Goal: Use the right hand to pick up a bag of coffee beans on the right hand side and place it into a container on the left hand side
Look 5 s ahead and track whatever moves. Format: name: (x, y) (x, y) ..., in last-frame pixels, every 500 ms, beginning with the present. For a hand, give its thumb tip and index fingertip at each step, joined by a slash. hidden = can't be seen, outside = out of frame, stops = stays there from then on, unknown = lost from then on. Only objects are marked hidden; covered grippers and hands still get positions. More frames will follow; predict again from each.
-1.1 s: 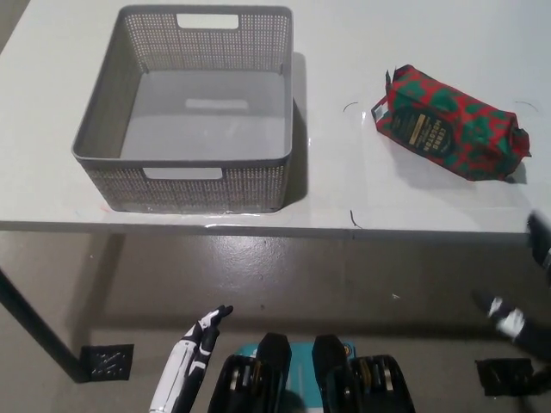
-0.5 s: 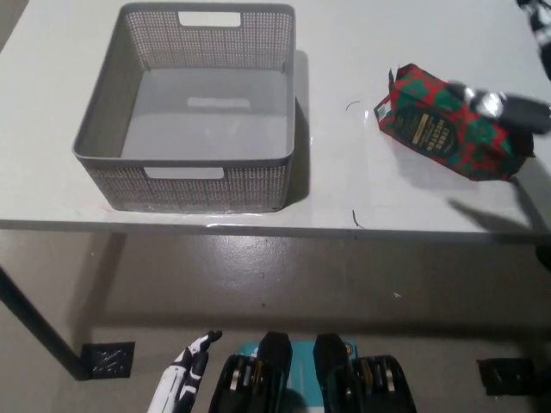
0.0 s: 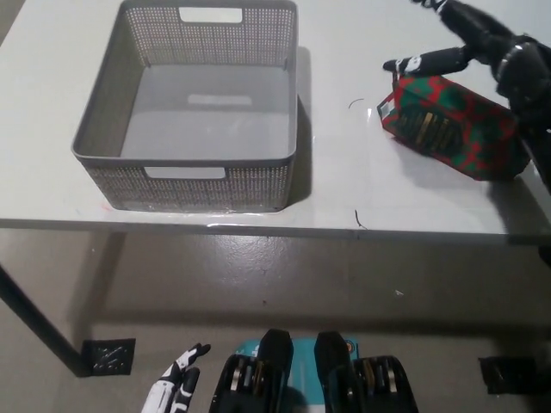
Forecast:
red and green coffee bag: (453, 123) (453, 123) (453, 123) (451, 124) (445, 127) (437, 103) (397, 5) (247, 4) (175, 59) (213, 125) (213, 125)
left hand: (195, 369)/(209, 347) (187, 373)/(201, 346) (181, 374)/(194, 348) (176, 370)/(189, 343) (173, 362)/(186, 335) (174, 362)/(187, 334) (177, 364)/(190, 336) (193, 369)/(204, 341) (201, 371)/(213, 340) (208, 373)/(219, 342) (206, 372)/(217, 342)
right hand: (384, 66)/(409, 0) (404, 103)/(429, 51) (428, 129)/(451, 81) (427, 138)/(450, 91) (420, 139)/(443, 95) (417, 115)/(442, 67) (368, 0)/(400, 0) (215, 0)/(245, 0) (145, 46)/(178, 7) (178, 58)/(211, 0) (219, 24)/(301, 0)

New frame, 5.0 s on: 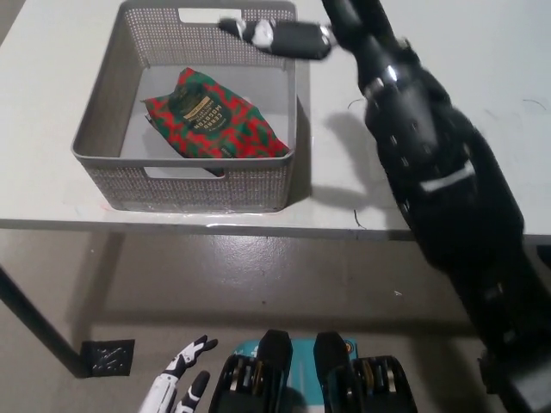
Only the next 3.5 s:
left hand: (206, 372)/(217, 342) (191, 357)/(203, 328) (173, 337)/(186, 310) (162, 344)/(178, 320) (149, 363)/(165, 340) (148, 380)/(164, 358) (153, 373)/(169, 349) (158, 365)/(175, 342)
right hand: (219, 24)/(301, 0) (296, 180)/(356, 84) (365, 343)/(412, 264) (362, 382)/(403, 315) (371, 392)/(409, 326) (377, 411)/(412, 345) (378, 411)/(413, 341) (377, 402)/(418, 336)

